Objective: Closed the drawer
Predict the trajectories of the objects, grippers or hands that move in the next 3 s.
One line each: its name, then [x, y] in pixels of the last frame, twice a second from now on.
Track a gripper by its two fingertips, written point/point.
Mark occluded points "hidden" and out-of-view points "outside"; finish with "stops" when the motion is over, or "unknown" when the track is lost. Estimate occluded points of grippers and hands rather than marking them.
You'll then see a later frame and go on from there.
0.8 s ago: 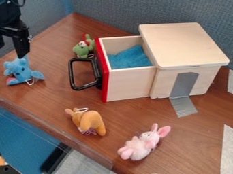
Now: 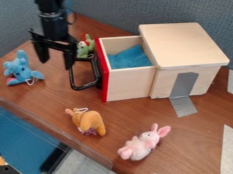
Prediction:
wooden drawer with red front: [126, 69] [126, 69] [130, 68] [144, 67] [154, 66] [162, 66] [165, 65]
black robot gripper: [43, 63]/[68, 70] [59, 72]/[82, 79] [68, 75]/[82, 79] [83, 72]/[93, 75] [96, 74]/[105, 76] [105, 77]/[116, 78] [106, 72]/[129, 77]

